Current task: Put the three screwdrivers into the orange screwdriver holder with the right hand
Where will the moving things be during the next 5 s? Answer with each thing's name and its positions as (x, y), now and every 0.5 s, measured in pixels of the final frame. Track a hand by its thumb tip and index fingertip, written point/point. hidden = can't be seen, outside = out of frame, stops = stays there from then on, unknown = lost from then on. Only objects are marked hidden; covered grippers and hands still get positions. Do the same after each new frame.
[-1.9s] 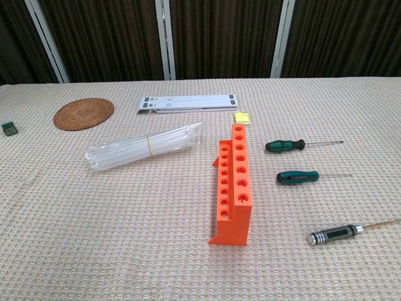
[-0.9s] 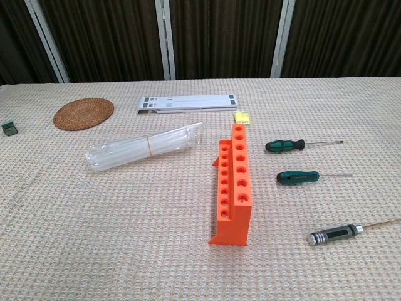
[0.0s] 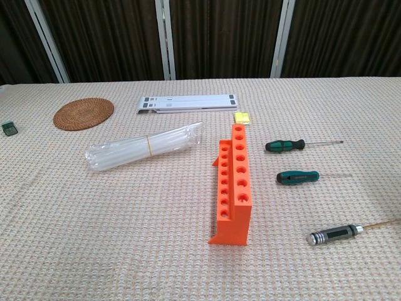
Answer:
grey metal-capped screwdriver: (348, 231) (348, 232) (346, 234) (344, 236) (346, 235) (346, 235) (341, 231) (331, 217) (308, 182) (277, 135) (271, 115)
robot hand with orange fingertips: outside (392, 217)/(362, 191) (372, 241)/(344, 217) (349, 249)/(324, 228) (333, 246)/(311, 226) (330, 252)/(308, 231) (324, 248)/(309, 235) (318, 230)/(305, 217) (301, 175)/(293, 157) (285, 108)/(280, 95) (279, 83)/(273, 71)

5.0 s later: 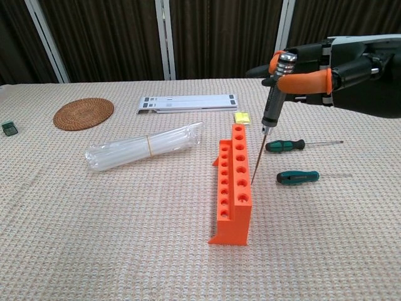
grey metal-capped screwdriver: (271, 115) (263, 107) (261, 119) (255, 145) (250, 163) (245, 172) (244, 177) (244, 180) (244, 178) stops
robot hand with orange fingertips: (279, 83)/(273, 71) (271, 75)/(264, 61) (268, 87)/(261, 74) (262, 117)/(255, 102) (255, 139)/(249, 123) (248, 149)/(243, 133) (246, 156)/(240, 139) (245, 160)/(240, 144) (248, 175)/(228, 127) (282, 138)/(252, 90) (313, 141)/(286, 111)

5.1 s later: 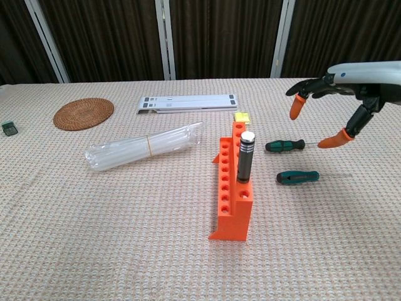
teal-handled screwdriver: (309, 177) (309, 177) (309, 177) (310, 179) (312, 183) (312, 184) (313, 186) (310, 177) (302, 142) (287, 100) (274, 84)
robot hand with orange fingertips: (319, 145)/(293, 119) (332, 164)/(306, 142) (327, 181)/(304, 162) (318, 189)/(297, 171) (316, 194)/(297, 178) (313, 196)/(295, 181) (312, 197)/(298, 184) (307, 186)/(295, 173) (299, 150)/(292, 129) (286, 97)/(285, 83) (274, 78)/(275, 67)

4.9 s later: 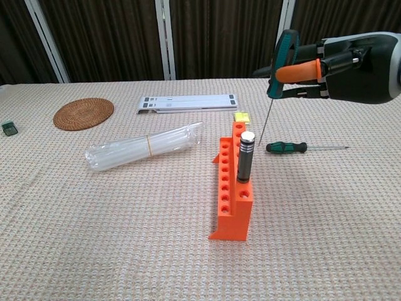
teal-handled screwdriver: (278, 81) (262, 95) (258, 100) (255, 122) (249, 139) (244, 147) (240, 145) stops
robot hand with orange fingertips: (277, 75)/(278, 64) (261, 90)/(263, 78) (257, 95)/(259, 85) (254, 119)/(252, 105) (250, 133)/(244, 117) (248, 140)/(237, 124) (260, 124)/(241, 96) (293, 128)/(277, 109) (303, 132)/(284, 114) (296, 141)/(278, 126) (294, 149)/(277, 137)

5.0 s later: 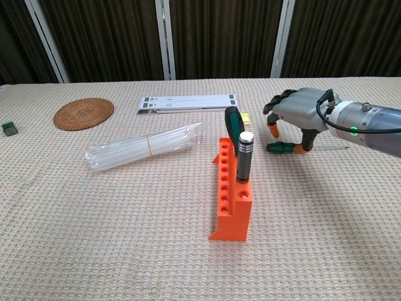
grey metal-capped screwdriver: (242, 177) (242, 177) (242, 177) (242, 177) (242, 177) (242, 177) (243, 177) (243, 177) (242, 177) (244, 178) (236, 182)
green and black screwdriver: (301, 147) (301, 149) (301, 149) (280, 133) (266, 97) (257, 67) (252, 63) (247, 62) (245, 73) (241, 101) (237, 122)
robot hand with orange fingertips: (294, 149)/(277, 137) (294, 160)/(280, 149) (294, 159)/(284, 152) (274, 132)/(270, 119) (265, 87)/(264, 76) (257, 51)/(258, 44) (251, 46)/(252, 39) (246, 44)/(247, 38) (244, 57)/(245, 50) (238, 87)/(239, 79) (227, 114)/(227, 104)

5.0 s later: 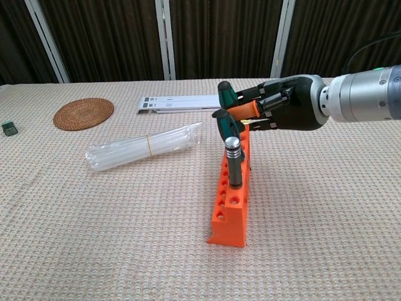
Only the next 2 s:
green and black screwdriver: (237, 122) (237, 126) (234, 130) stops
robot hand with orange fingertips: (227, 114)/(227, 104) (229, 117)/(227, 108) (228, 114)/(212, 106) (231, 101)/(214, 88) (267, 77)/(248, 54)

